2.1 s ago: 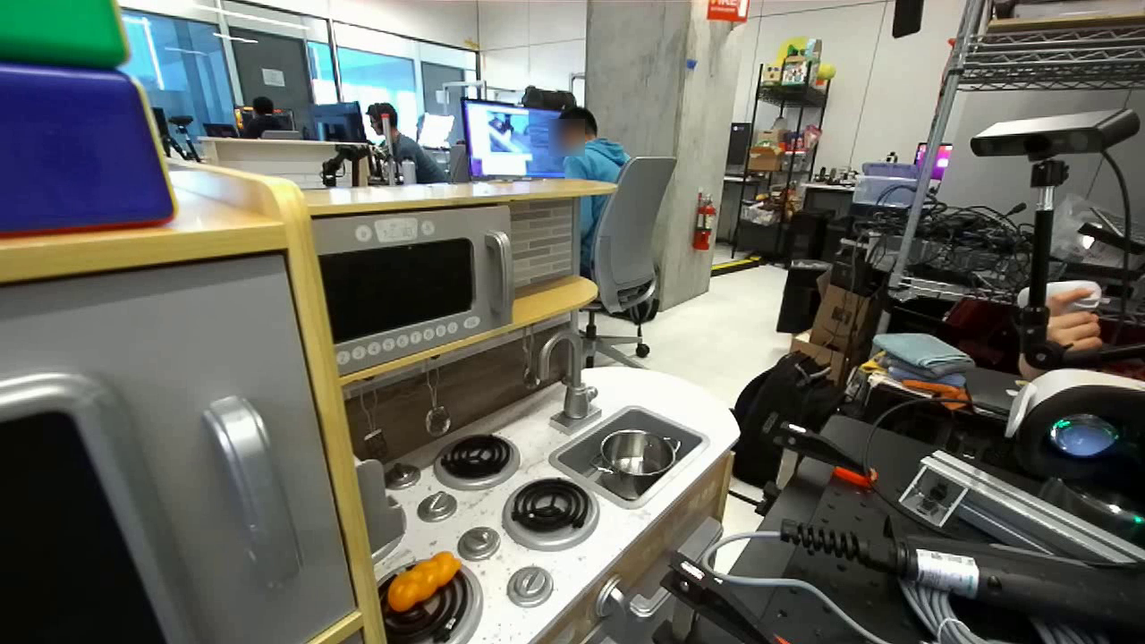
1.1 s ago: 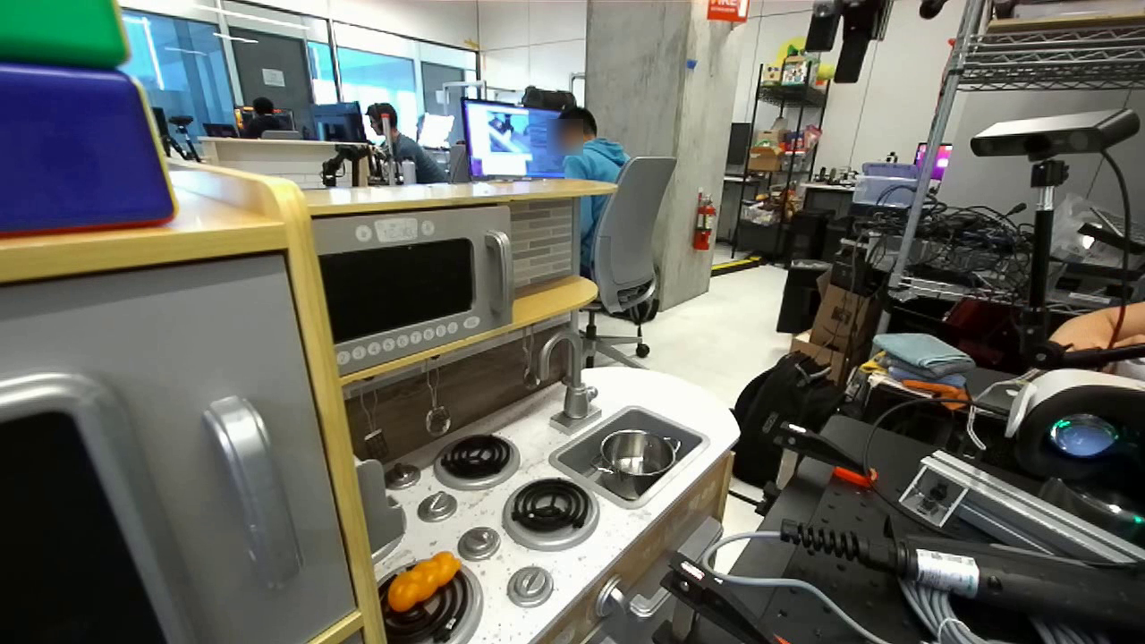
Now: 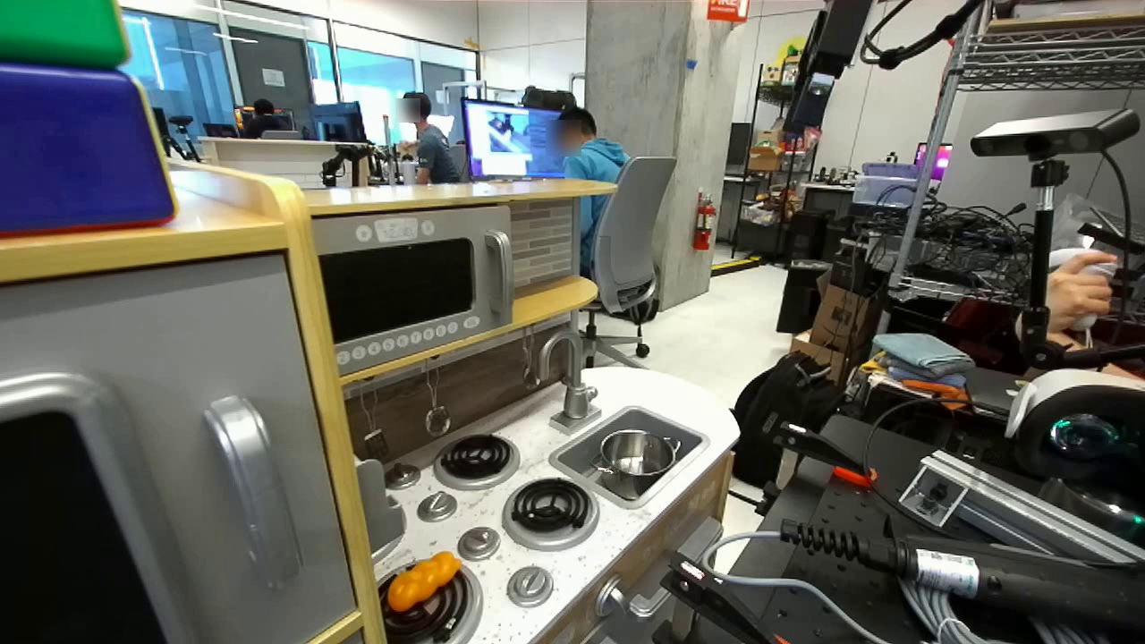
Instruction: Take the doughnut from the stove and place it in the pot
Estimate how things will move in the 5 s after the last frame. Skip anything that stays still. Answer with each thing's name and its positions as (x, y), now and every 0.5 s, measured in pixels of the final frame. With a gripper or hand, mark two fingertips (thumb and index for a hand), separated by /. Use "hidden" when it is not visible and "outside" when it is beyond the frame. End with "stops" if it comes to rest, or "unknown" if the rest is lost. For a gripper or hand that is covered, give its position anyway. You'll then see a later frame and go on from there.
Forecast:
human hand: (1109, 256)/(1109, 288) (1025, 285)/(1083, 306) (995, 365)/(1005, 392) (1011, 339)/(1040, 368) (1024, 318)/(1067, 349) (999, 343)/(1031, 373) (933, 392)/(946, 423) (975, 331)/(984, 360) (999, 280)/(1007, 308) (928, 311)/(956, 335) (915, 358)/(934, 381)
gripper: (794, 134)/(807, 128) (775, 176)/(817, 170) (749, 199)/(788, 201) (658, 267)/(691, 307) (646, 355)/(676, 408) (642, 366)/(667, 421) (574, 378)/(582, 437) (483, 492)/(479, 570) (475, 518)/(478, 597) (518, 482)/(542, 540) (495, 483)/(527, 540)

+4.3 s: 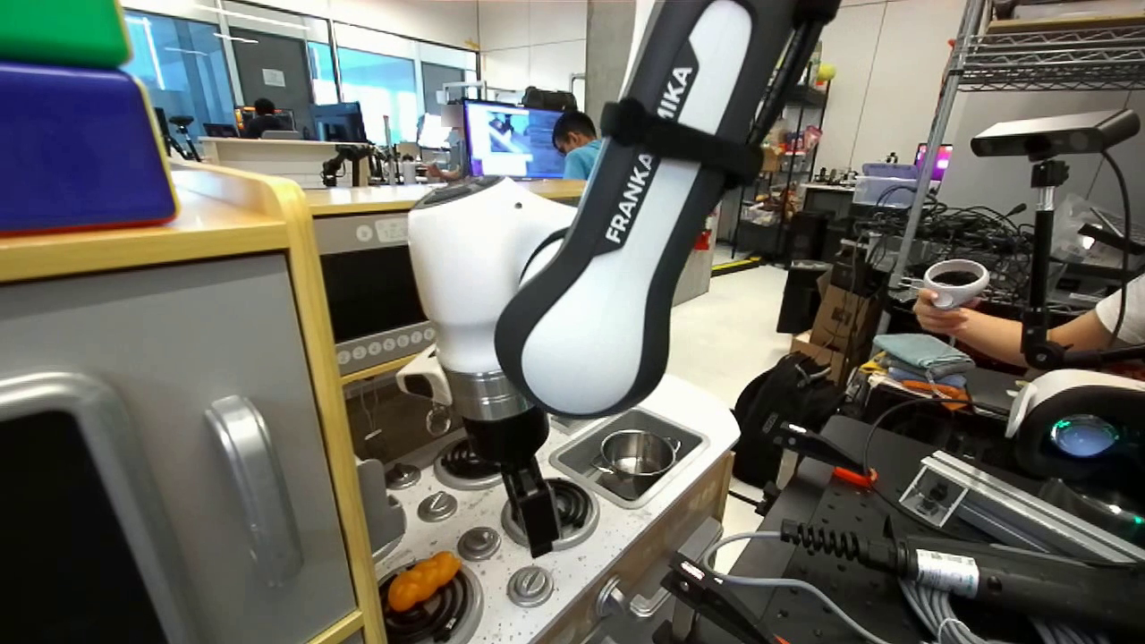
orange twisted doughnut: (422, 580) (422, 580) (422, 580) (422, 580) (451, 549) (487, 513) (583, 447) (613, 439) (610, 445) (617, 431) (624, 433)
human hand: (928, 293)/(961, 318) (927, 345)/(947, 367) (887, 379)/(904, 406) (884, 381)/(900, 404) (953, 344)/(975, 369) (1019, 310)/(1047, 335) (985, 350)/(1003, 373) (976, 379)/(988, 403) (993, 372)/(1003, 397) (1018, 351)/(1029, 372) (1031, 335)/(1044, 356)
gripper: (515, 489)/(539, 549) (515, 488)/(542, 546) (447, 499)/(480, 556) (417, 553)/(446, 607) (416, 559)/(427, 580) (481, 534)/(483, 539) (587, 452)/(588, 457) (614, 458)/(614, 462) (614, 461)/(613, 464) (620, 441)/(619, 445) (633, 456)/(632, 460)

